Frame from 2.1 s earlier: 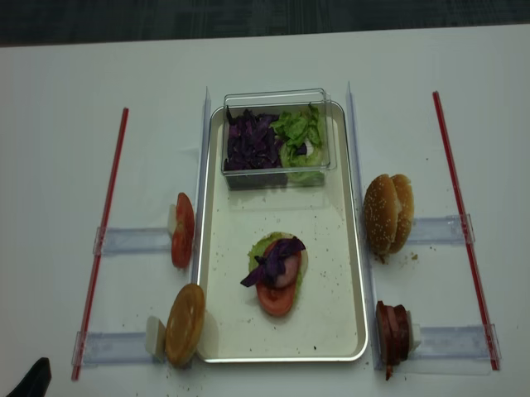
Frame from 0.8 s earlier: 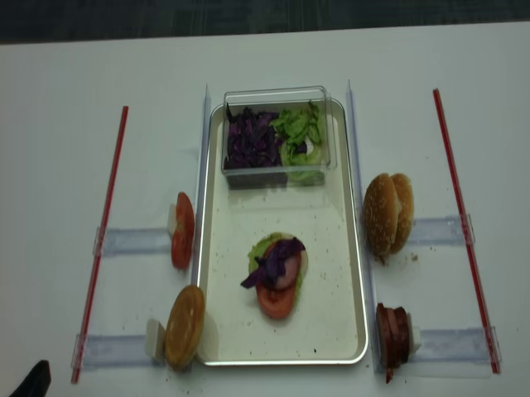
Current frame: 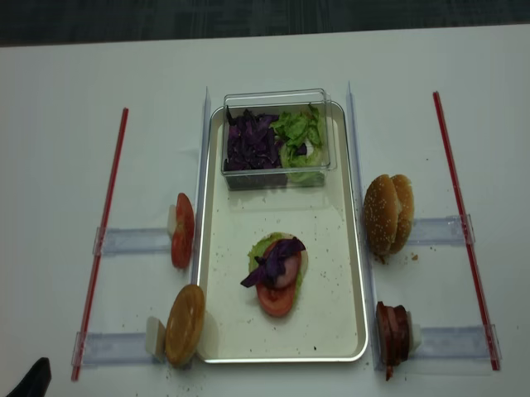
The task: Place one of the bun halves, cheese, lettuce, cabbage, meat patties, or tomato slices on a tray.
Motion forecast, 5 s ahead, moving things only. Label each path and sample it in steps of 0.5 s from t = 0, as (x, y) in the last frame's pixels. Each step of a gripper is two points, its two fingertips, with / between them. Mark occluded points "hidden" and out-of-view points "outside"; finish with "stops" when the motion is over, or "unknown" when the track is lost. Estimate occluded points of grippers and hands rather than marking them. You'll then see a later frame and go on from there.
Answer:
robot's right gripper: outside outside (514, 191)/outside (512, 196)/outside (497, 188)/outside (447, 182)/(498, 182) (388, 201)/(433, 198) (379, 205)/(422, 203) (376, 205)/(417, 202) (377, 204)/(413, 202) (374, 206)/(410, 204)

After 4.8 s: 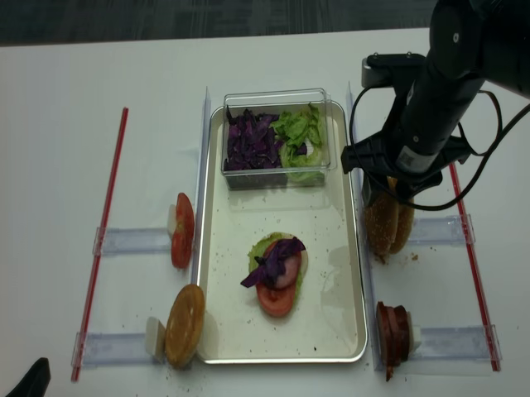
sesame bun top: (382, 213) (381, 214) (380, 214) (380, 214) (380, 214) (380, 214) (380, 214) (380, 214) (382, 204) (383, 190) (377, 175)
robot's right gripper: (377, 205)/(414, 203) (374, 208)/(410, 206) (374, 215)/(408, 213) (378, 215)/(406, 212) (387, 214)/(405, 212) (388, 214)/(404, 212) (389, 214)/(404, 212) (389, 215)/(404, 213) (389, 204)/(404, 203) (385, 179)/(401, 177) (385, 174)/(400, 173)

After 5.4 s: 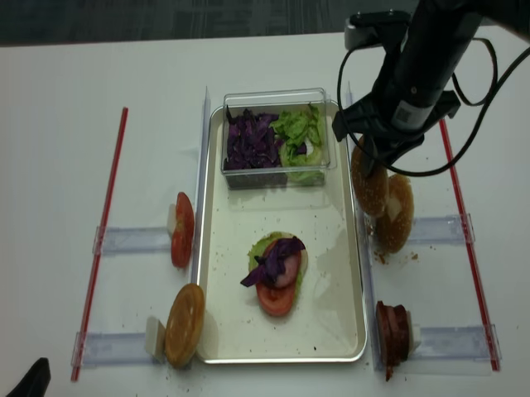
sesame bun top: (369, 175) (340, 187) (327, 210) (306, 223) (292, 218) (290, 225) (280, 238) (279, 249) (277, 251) stops
robot's right gripper: (370, 175)/(385, 173) (334, 183)/(347, 181) (322, 201)/(333, 203) (298, 215)/(307, 217) (288, 210)/(295, 213) (287, 215)/(294, 219) (271, 227)/(278, 231) (273, 237)/(280, 241) (273, 240)/(280, 244) stops

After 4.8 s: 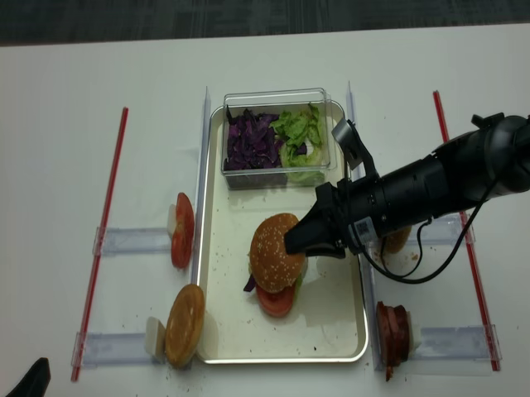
robot's right gripper: (274, 241)/(280, 246) (273, 243)/(283, 250) (272, 243)/(284, 251) (272, 242)/(287, 252) (268, 239)/(291, 254) (268, 239)/(291, 255) (271, 243)/(296, 258) (275, 243)/(301, 258) (275, 244)/(302, 259) (285, 243)/(315, 253) (285, 233)/(317, 243)

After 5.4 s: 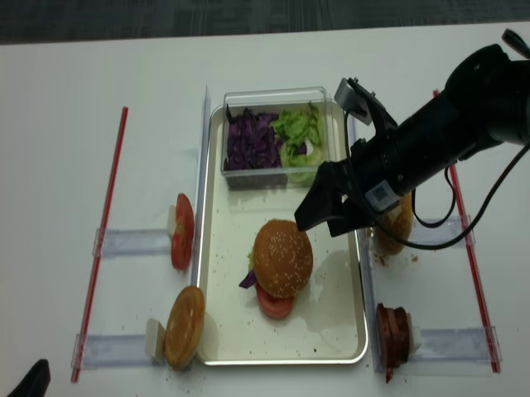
robot's right gripper: (289, 223)/(323, 230) (320, 180)/(361, 179) (376, 116)/(425, 104) (410, 116)/(461, 98) (406, 116)/(454, 100) (474, 99)/outside outside outside outside outside outside

